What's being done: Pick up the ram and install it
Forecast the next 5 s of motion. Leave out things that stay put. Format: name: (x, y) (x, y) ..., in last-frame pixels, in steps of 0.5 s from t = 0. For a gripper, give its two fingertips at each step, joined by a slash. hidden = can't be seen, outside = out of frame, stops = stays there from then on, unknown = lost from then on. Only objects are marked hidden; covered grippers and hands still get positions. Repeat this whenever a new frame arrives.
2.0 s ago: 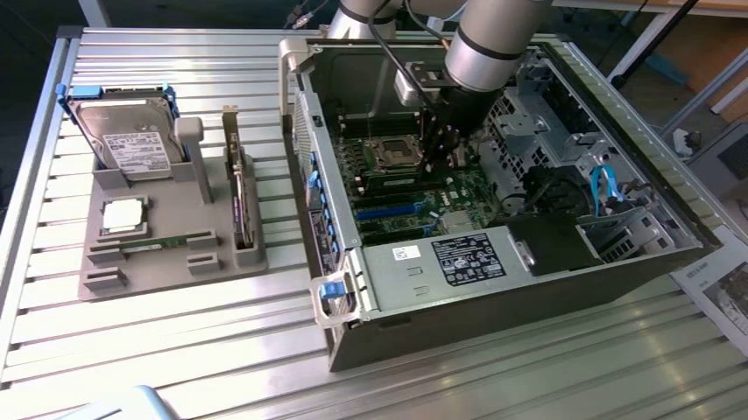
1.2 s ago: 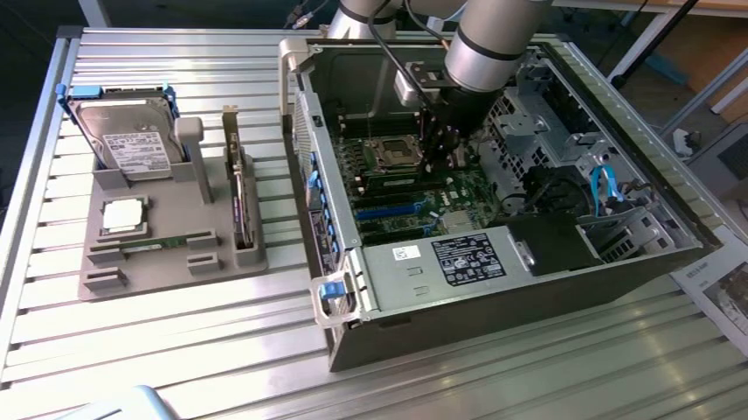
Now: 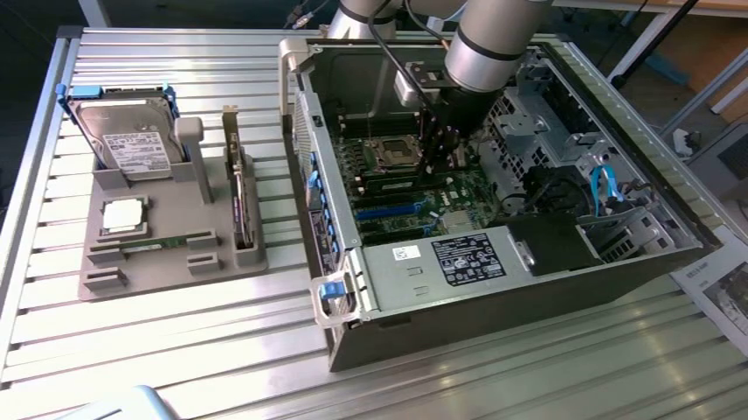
gripper: (417, 233)/(417, 238) (417, 232)/(417, 237) (418, 227)/(419, 232) (421, 216)/(421, 220) (426, 196)/(426, 201) (429, 183)/(430, 188) (431, 175)/(432, 180) (435, 161)/(435, 166) (438, 148)/(439, 153) stops

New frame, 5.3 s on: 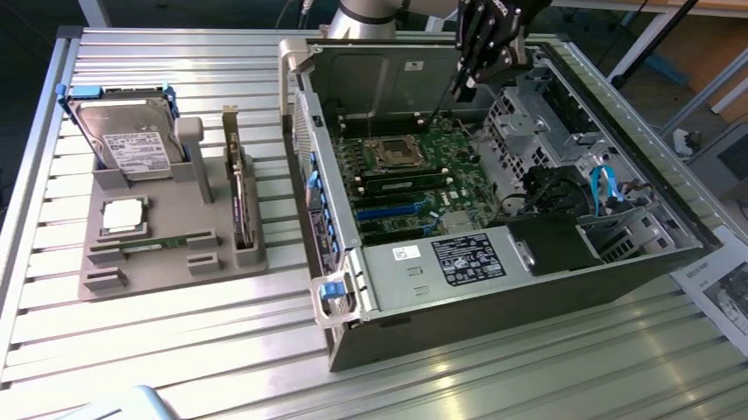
gripper: (439, 144)/(439, 149) (439, 146)/(439, 146) (439, 146)/(439, 146) (439, 144)/(439, 144) (439, 144)/(439, 144) (439, 144)/(439, 145) (443, 145)/(443, 145) (444, 147)/(444, 148) (443, 156)/(443, 156) (441, 162)/(441, 162) (440, 167)/(440, 167)

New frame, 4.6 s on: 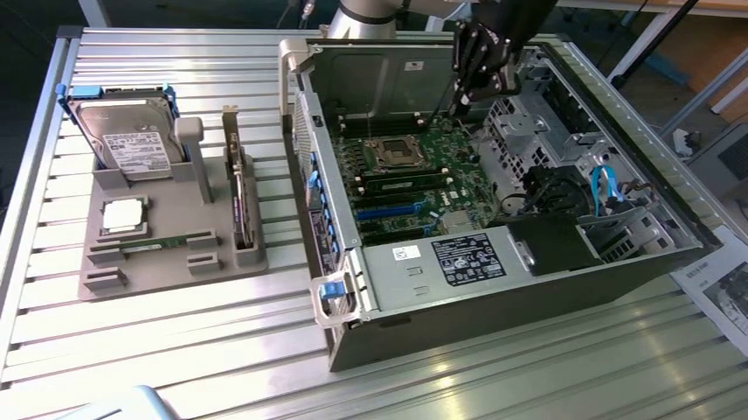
gripper: (441, 163)/(441, 164) (440, 168)/(440, 168) (439, 173)/(439, 173) (438, 177)/(438, 178) (437, 183)/(437, 183) (435, 190)/(435, 190) (434, 195)/(434, 196) (433, 199)/(433, 199) (432, 203)/(432, 203) (431, 207)/(431, 208) (430, 213)/(430, 213)

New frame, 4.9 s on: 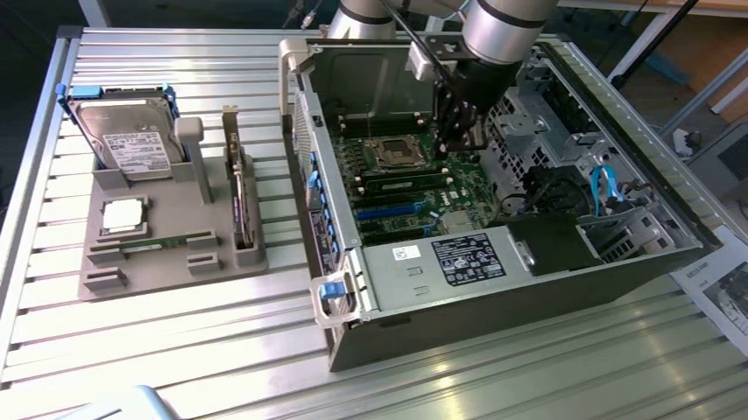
gripper: (430, 212)/(430, 212) (429, 218)/(429, 218) (429, 223)/(429, 224) (428, 227)/(428, 227) (428, 230)/(428, 230) (429, 230)/(429, 230) (440, 230)/(440, 231) (445, 231)/(445, 231) stops

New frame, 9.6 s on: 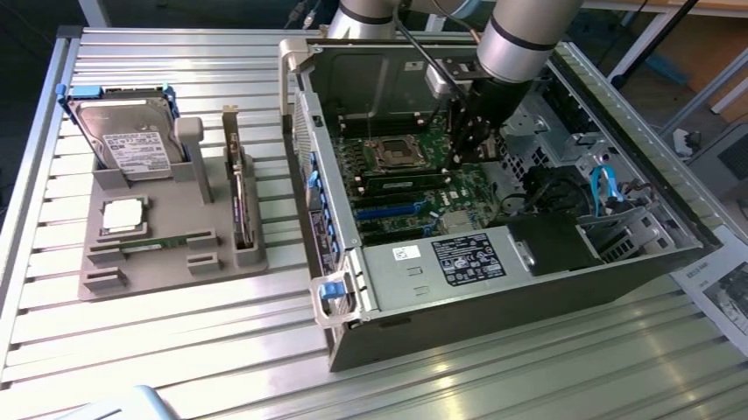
gripper: (448, 228)/(448, 228) (448, 228)/(448, 228) (447, 228)/(447, 228) (429, 228)/(429, 228) (414, 227)/(414, 227) (398, 226)/(398, 227) stops

